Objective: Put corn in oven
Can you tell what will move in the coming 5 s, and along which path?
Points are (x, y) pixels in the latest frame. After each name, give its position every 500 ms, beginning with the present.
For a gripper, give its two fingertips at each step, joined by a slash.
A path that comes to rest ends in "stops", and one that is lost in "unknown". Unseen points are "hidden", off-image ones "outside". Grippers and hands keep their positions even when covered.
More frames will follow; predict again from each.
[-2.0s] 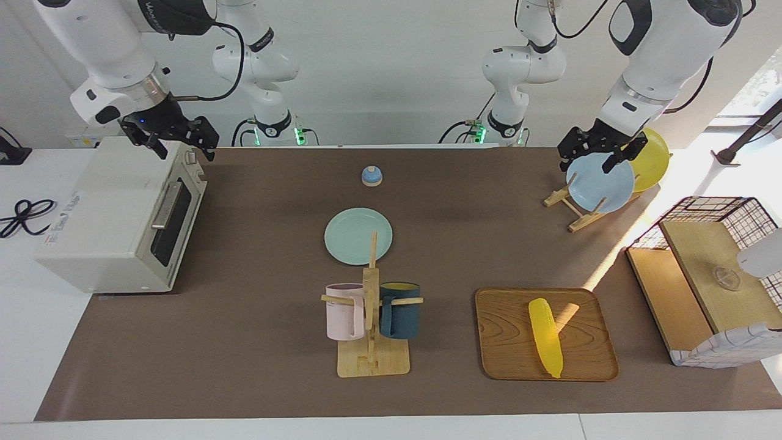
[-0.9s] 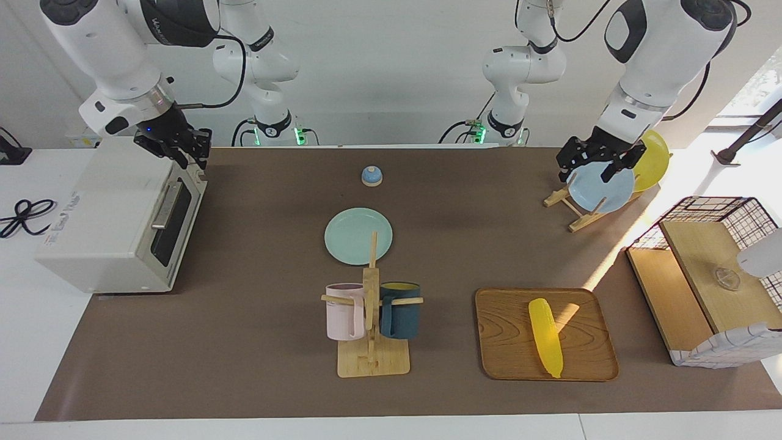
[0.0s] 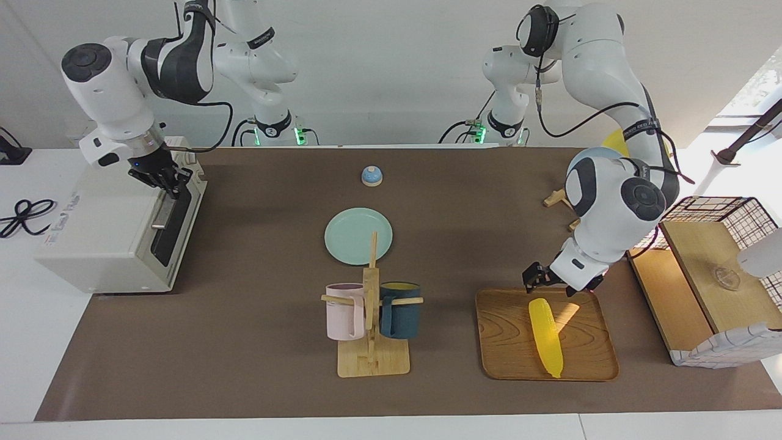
yellow corn cob: (546, 336) (546, 336) (546, 336) (546, 336) (549, 335) (532, 299) (453, 250) (417, 230) (377, 222) (356, 221) (356, 226)
oven door with glass window: (174, 222) (174, 222) (174, 222) (174, 222) (176, 224) (195, 233) (210, 240) stops
robot's left gripper: (532, 290)/(569, 292) (532, 318)/(569, 323) (529, 331)/(566, 338) (534, 335)/(570, 343) (538, 338)/(560, 342) (520, 302)/(543, 305) (439, 252)/(461, 253) (381, 224)/(401, 224) (346, 218)/(365, 219) (344, 232)/(362, 233) (349, 238)/(368, 239)
robot's right gripper: (175, 196)/(175, 196) (168, 198)/(168, 198) (168, 201)/(168, 201) (169, 202)/(169, 202) (197, 208)/(197, 208) (229, 224)/(229, 224) (245, 238)/(246, 238) (249, 244)/(250, 244) (248, 244)/(248, 244) (250, 240)/(251, 240) (263, 235)/(282, 235)

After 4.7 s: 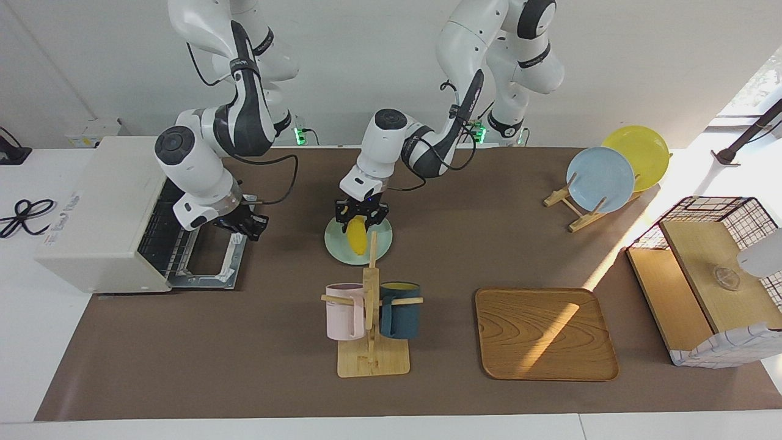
yellow corn cob: (356, 225) (356, 228) (356, 231) (357, 233) (357, 233) (357, 233) (356, 233) (348, 229) (292, 235) (246, 232) (199, 229)
pale green plate: (358, 236) (358, 236) (358, 236) (358, 236) (358, 236) (358, 236) (357, 235) (346, 232) (304, 238) (254, 235) (203, 232)
robot's left gripper: (346, 235)/(364, 236) (347, 238)/(375, 240) (379, 238)/(412, 238) (487, 239)/(524, 238) (522, 206)/(562, 205) (527, 196)/(567, 196) (548, 182)/(589, 183) stops
robot's right gripper: (256, 237)/(267, 237) (264, 235)/(285, 235) (266, 236)/(286, 236) (309, 227)/(328, 228) (374, 223)/(393, 225) (385, 228)/(399, 229) (386, 230)/(394, 231) (374, 230)/(375, 230) (312, 228)/(313, 228) (251, 224)/(252, 224) (203, 222)/(204, 222)

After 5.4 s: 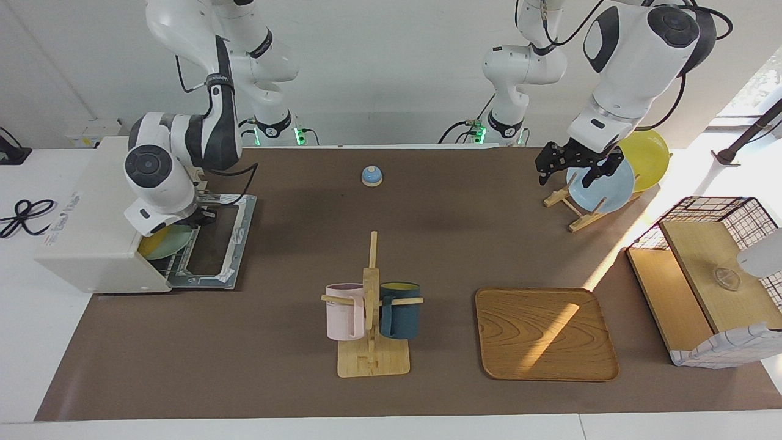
oven door with glass window: (214, 241) (214, 241) (214, 241) (214, 241) (214, 241) (214, 241) (213, 240) (200, 235) (181, 226) (175, 223) (174, 222)
robot's right gripper: (193, 225)/(194, 225) (188, 229)/(195, 229) (211, 234)/(223, 234) (248, 242)/(248, 242) (251, 241)/(251, 241) (251, 241)/(251, 241) (247, 236)/(247, 236) (237, 226)/(238, 226) (171, 201)/(171, 201) (161, 192)/(162, 192) (139, 159)/(172, 157)

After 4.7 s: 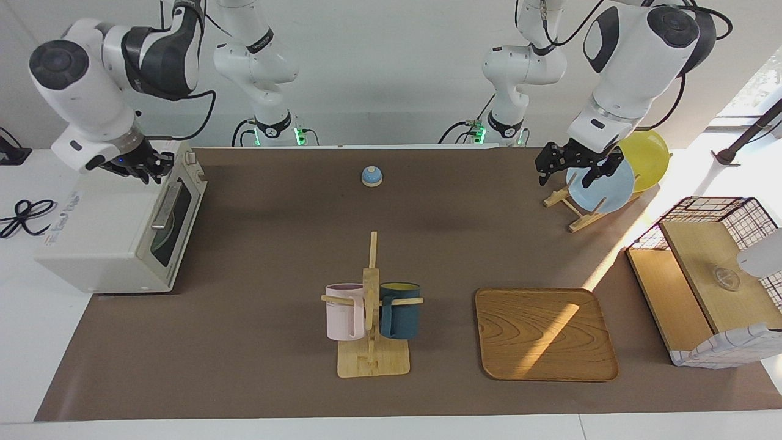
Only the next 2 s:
robot's right gripper: (147, 180)/(157, 180) (136, 157)/(180, 153) (157, 158)/(203, 155) (154, 156)/(200, 154) (162, 159)/(208, 156)

